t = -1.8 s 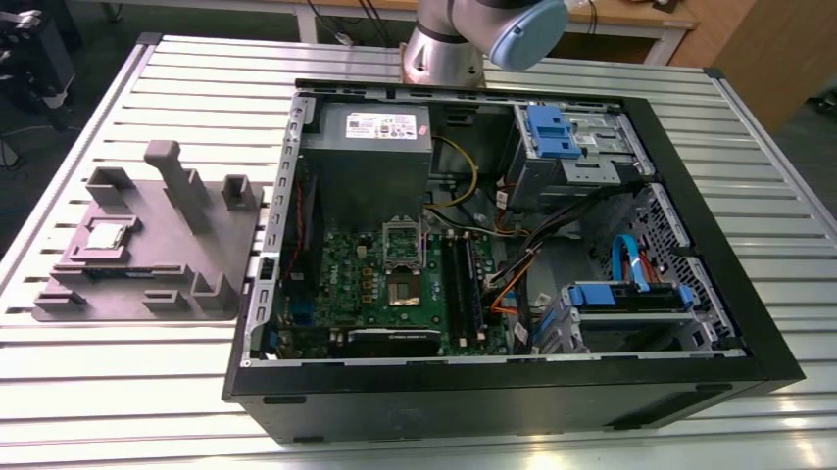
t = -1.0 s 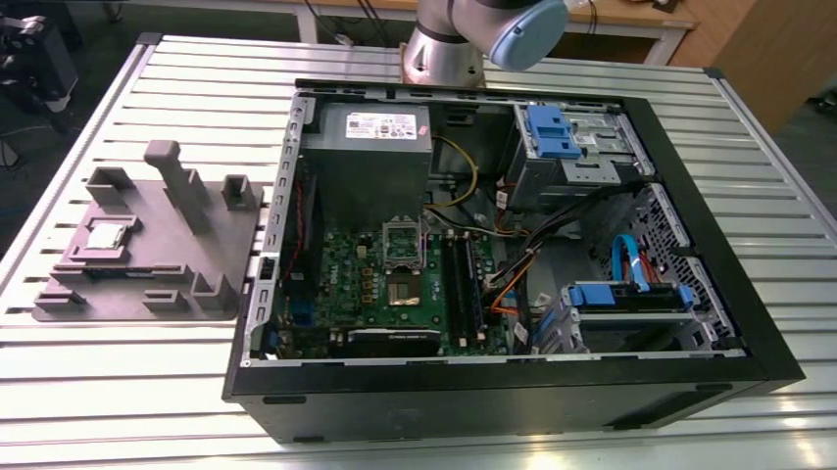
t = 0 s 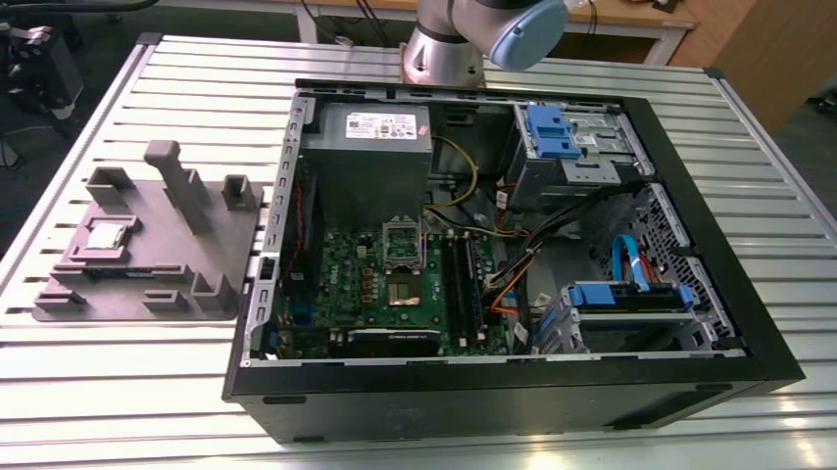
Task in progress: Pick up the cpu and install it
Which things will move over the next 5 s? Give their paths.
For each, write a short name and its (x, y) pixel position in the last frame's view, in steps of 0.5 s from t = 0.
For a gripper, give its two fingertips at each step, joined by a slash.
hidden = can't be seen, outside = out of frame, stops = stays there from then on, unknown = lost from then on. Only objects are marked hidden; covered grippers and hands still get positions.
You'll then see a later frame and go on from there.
gripper: (76, 148)/(14, 150) (77, 149)/(15, 151) (77, 149)/(15, 151) (77, 149)/(15, 151) (74, 151)/(21, 152) (71, 152)/(25, 153) (72, 153)/(26, 154) (73, 154)/(27, 155) stops

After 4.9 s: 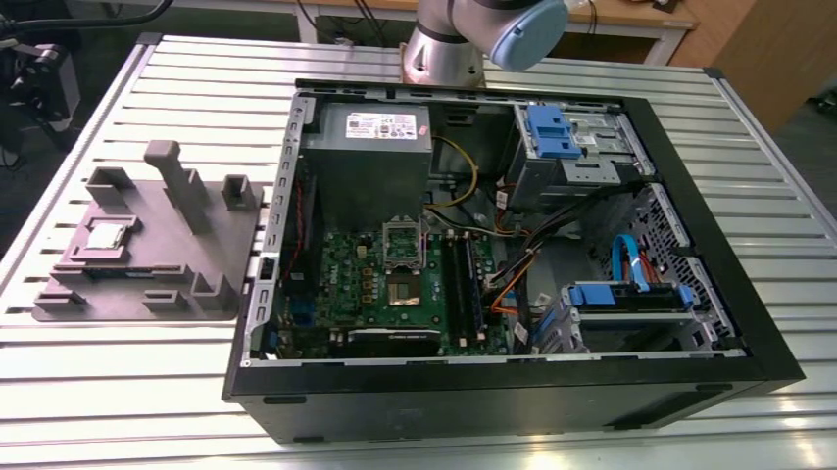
gripper: (74, 159)/(29, 161) (77, 164)/(32, 166) (79, 167)/(35, 169) (80, 168)/(35, 169) (83, 167)/(30, 168) (83, 167)/(30, 168) (84, 168)/(31, 169) (85, 169)/(33, 171) stops

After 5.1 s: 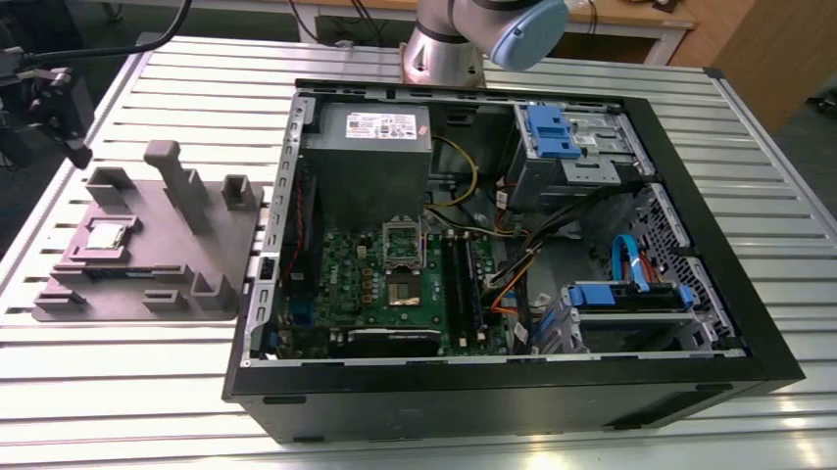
gripper: (89, 174)/(38, 176) (90, 176)/(39, 177) (91, 177)/(40, 179) (92, 178)/(41, 180) (93, 179)/(42, 180) (93, 179)/(42, 180) (94, 180)/(43, 181) (95, 182)/(45, 184) (97, 186)/(47, 188) (100, 192)/(51, 193) (101, 193)/(52, 195)

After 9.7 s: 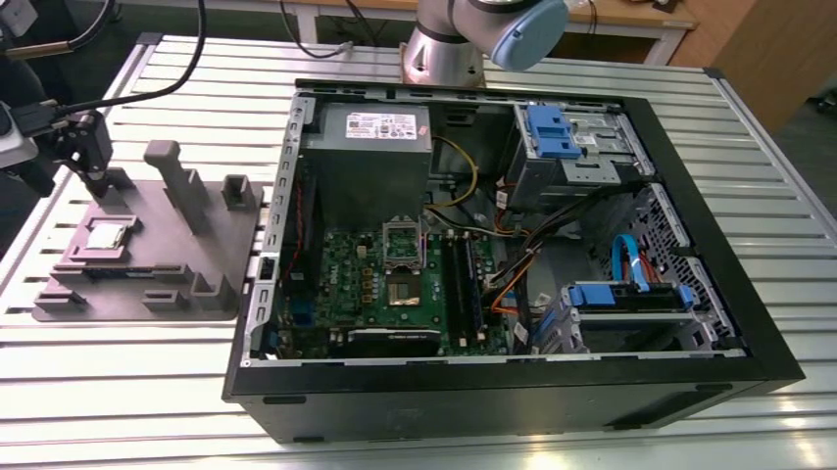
gripper: (107, 202)/(59, 203) (109, 205)/(61, 206) (111, 210)/(64, 211) (113, 215)/(68, 216) (116, 220)/(71, 221) (120, 224)/(75, 225) (122, 228)/(78, 228) (124, 231)/(81, 232) (126, 235)/(83, 236) (128, 239)/(85, 240) (128, 242)/(86, 243)

